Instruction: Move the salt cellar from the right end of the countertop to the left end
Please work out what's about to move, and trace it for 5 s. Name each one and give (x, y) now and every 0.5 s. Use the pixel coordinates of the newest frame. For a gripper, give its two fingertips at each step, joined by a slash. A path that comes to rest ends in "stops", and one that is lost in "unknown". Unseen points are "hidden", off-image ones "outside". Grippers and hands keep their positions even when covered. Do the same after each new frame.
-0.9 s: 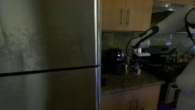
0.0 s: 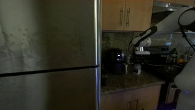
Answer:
white salt carton: (137, 69) (137, 69) (137, 69) (137, 69) (137, 69) (137, 69) (139, 68) (144, 64) (141, 66) (137, 67) (132, 68)
gripper: (141, 66)/(134, 66) (148, 62)/(141, 61) (143, 61)/(136, 59) (142, 61)/(135, 59) (141, 67)/(135, 64) (140, 67)/(135, 65) (143, 65)/(137, 64) (148, 61)/(142, 60) (147, 61)/(140, 60) (140, 63)/(135, 63) (137, 64)/(131, 63)

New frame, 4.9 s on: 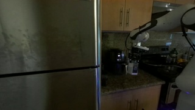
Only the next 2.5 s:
white salt carton: (133, 68) (121, 69) (115, 71) (112, 73) (110, 75) (108, 76)
gripper: (136, 64)/(131, 63) (124, 65)/(120, 66) (117, 67)/(112, 68) (114, 70)/(110, 71) (111, 71)/(106, 71) (113, 67)/(108, 68)

